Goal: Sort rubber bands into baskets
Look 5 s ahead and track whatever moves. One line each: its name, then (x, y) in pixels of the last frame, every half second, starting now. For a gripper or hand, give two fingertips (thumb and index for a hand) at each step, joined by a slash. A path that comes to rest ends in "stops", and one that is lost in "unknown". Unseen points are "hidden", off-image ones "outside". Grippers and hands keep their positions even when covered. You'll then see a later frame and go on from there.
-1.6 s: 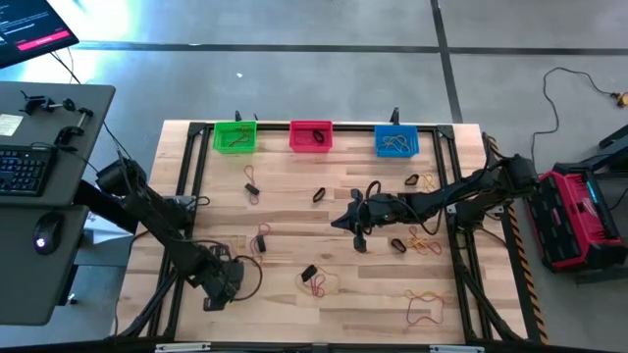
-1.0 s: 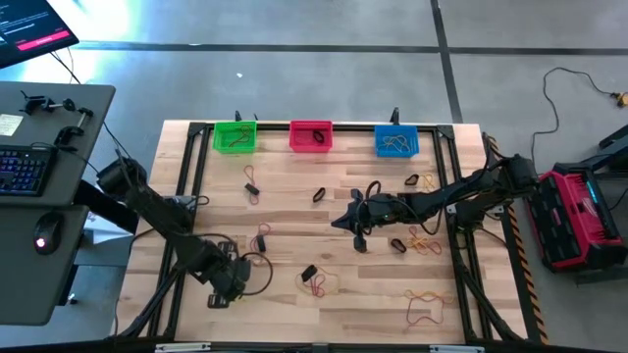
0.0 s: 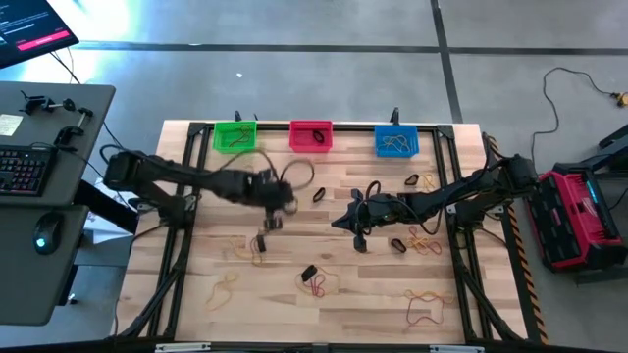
robot's left gripper: (284, 198)/(284, 198) (294, 148)/(294, 148) (303, 132)/(303, 132) (302, 130)/(302, 130) (303, 133)/(304, 135) (310, 139)/(310, 139) (304, 170)/(304, 170) (301, 197)/(301, 197) stops
robot's right gripper: (332, 225)/(332, 225) (332, 225)/(332, 225) (333, 223)/(333, 223) (333, 223)/(333, 223) (333, 223)/(333, 223) (338, 221)/(338, 221) (338, 229)/(338, 229) (346, 251)/(346, 251) (370, 280)/(370, 274) (402, 301)/(401, 293) (410, 311)/(407, 303)

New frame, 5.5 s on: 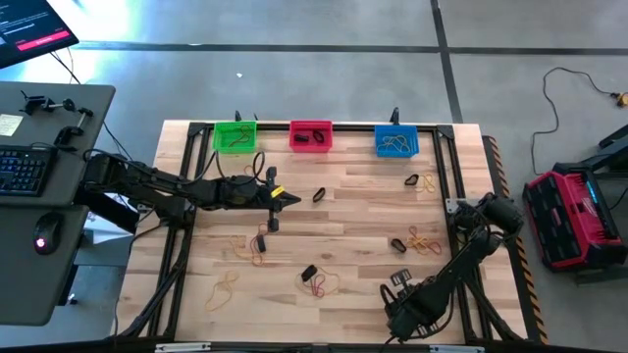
robot's left gripper: (301, 200)/(301, 200) (301, 200)/(301, 200) (301, 202)/(301, 202) (300, 203)/(300, 203) (299, 203)/(299, 203) (298, 204)/(298, 204) (298, 204)/(298, 204) (299, 215)/(299, 215) (312, 216)/(311, 226) (320, 216)/(320, 229) (315, 219)/(314, 227)
robot's right gripper: (411, 307)/(409, 303) (415, 297)/(415, 296) (413, 306)/(412, 305) (415, 306)/(412, 301) (413, 304)/(412, 303) (411, 294)/(411, 294) (391, 273)/(391, 273) (367, 238)/(367, 238) (341, 218)/(341, 218) (336, 222)/(336, 222) (337, 244)/(337, 243)

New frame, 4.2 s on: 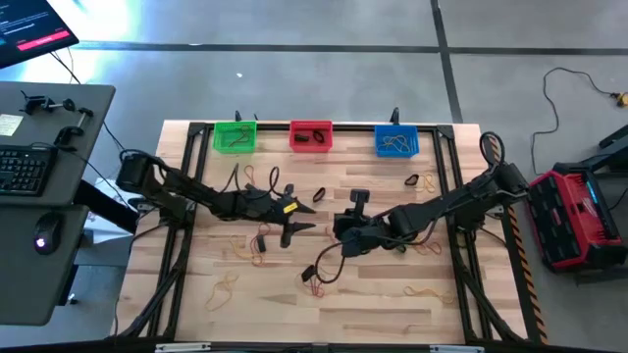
red rubber band: (331, 236) hidden hidden hidden hidden hidden hidden (316, 227) (313, 227) (311, 227) (295, 204)
robot's left gripper: (317, 214)/(316, 226) (318, 217)/(317, 229) (310, 222)/(309, 225) (309, 223)/(309, 223) (309, 224)/(309, 224) (312, 232)/(312, 232) (315, 225)/(314, 234) (312, 222)/(312, 234) (311, 223)/(311, 234) (310, 229)/(310, 229) (299, 194)/(299, 194)
robot's right gripper: (336, 215)/(336, 215) (340, 232)/(340, 232) (336, 246)/(336, 240) (336, 247)/(337, 241) (335, 243)/(335, 242) (328, 227)/(328, 227) (324, 223)/(324, 223) (319, 223)/(319, 223) stops

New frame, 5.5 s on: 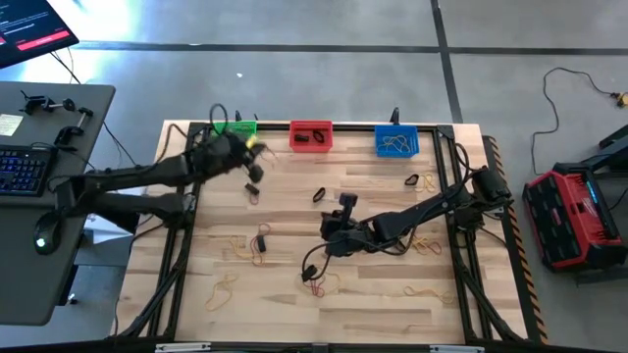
red rubber band: (269, 154) hidden hidden hidden (242, 132) hidden (242, 132) stops
robot's left gripper: (264, 143)/(264, 143) (235, 115)/(235, 115) (228, 118)/(228, 118) (226, 120)/(231, 121) (226, 121)/(233, 124) (249, 125)/(249, 125) (266, 152)/(266, 152) (276, 202)/(276, 202) (267, 240)/(267, 240) (259, 248)/(258, 251) (264, 244)/(260, 254)
robot's right gripper: (323, 213)/(323, 213) (324, 213)/(324, 213) (324, 213)/(324, 213) (324, 213)/(324, 213) (323, 215)/(323, 215) (320, 209)/(320, 209) (315, 206)/(315, 206) (310, 220)/(310, 220) (313, 228)/(313, 228) stops

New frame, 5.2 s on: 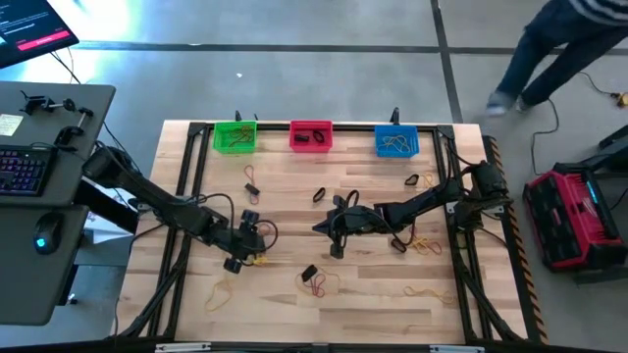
robot's left gripper: (262, 240)/(258, 250) (263, 238)/(259, 248) (268, 238)/(265, 247) (265, 242)/(265, 243) (267, 244)/(267, 244) (264, 242)/(261, 248) (264, 241)/(260, 247) (266, 236)/(266, 236) (286, 190)/(286, 190) (295, 132)/(295, 132) (304, 131)/(304, 131)

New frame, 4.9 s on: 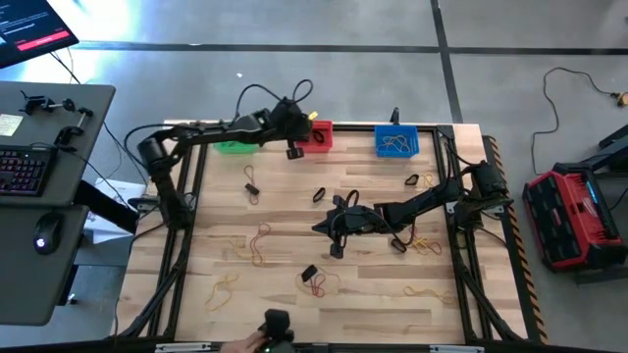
human hand: (257, 349)/(265, 335) (256, 341)/(266, 325) (256, 336)/(267, 318) (257, 335)/(268, 315) (257, 335)/(267, 315) outside outside outside outside outside outside
robot's left gripper: (304, 129)/(304, 129) (304, 132)/(304, 132) (302, 130)/(302, 130) (303, 128)/(303, 128) (302, 121)/(303, 126) (305, 123)/(305, 123) (300, 154)/(300, 154) (303, 179)/(303, 179) (297, 184)/(297, 184) (298, 189)/(298, 189) (298, 193)/(298, 193)
robot's right gripper: (313, 229)/(313, 229) (313, 229)/(313, 229) (313, 229)/(313, 229) (313, 228)/(313, 228) (313, 228)/(313, 228) (313, 222)/(313, 222) (313, 222)/(313, 222) (312, 226)/(312, 226) (320, 219)/(320, 219) (337, 217)/(337, 217) (380, 241)/(380, 241)

